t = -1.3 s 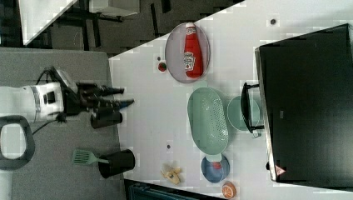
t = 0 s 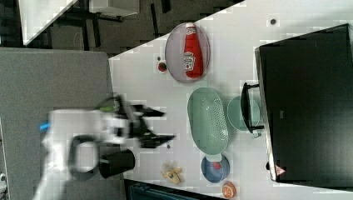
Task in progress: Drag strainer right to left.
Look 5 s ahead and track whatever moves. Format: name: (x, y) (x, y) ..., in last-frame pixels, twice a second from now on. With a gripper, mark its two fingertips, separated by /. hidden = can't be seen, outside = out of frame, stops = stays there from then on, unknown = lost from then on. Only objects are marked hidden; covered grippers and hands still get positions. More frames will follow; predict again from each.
green oval strainer: (208, 121) (208, 121) (208, 121) (207, 121) (196, 121) (185, 122) (174, 125) (164, 128) (157, 128) (152, 128) (149, 129)
robot gripper: (166, 114)/(175, 137) (185, 107)/(192, 130) (203, 102)/(207, 125) (206, 111)/(208, 133) (192, 112)/(194, 132) (179, 113)/(181, 132) (170, 116)/(172, 135) (162, 119)/(164, 137) (157, 118)/(158, 137) (148, 116)/(149, 135) (132, 111)/(136, 130)

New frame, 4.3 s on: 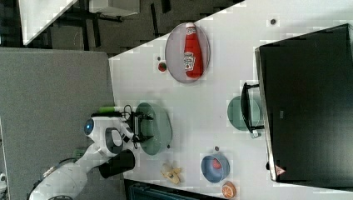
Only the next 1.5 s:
green oval strainer: (153, 128) (150, 129) (148, 130) (145, 130)
robot gripper: (153, 118)/(154, 136) (138, 113)/(141, 132) (123, 107)/(128, 127) (107, 102)/(115, 122)

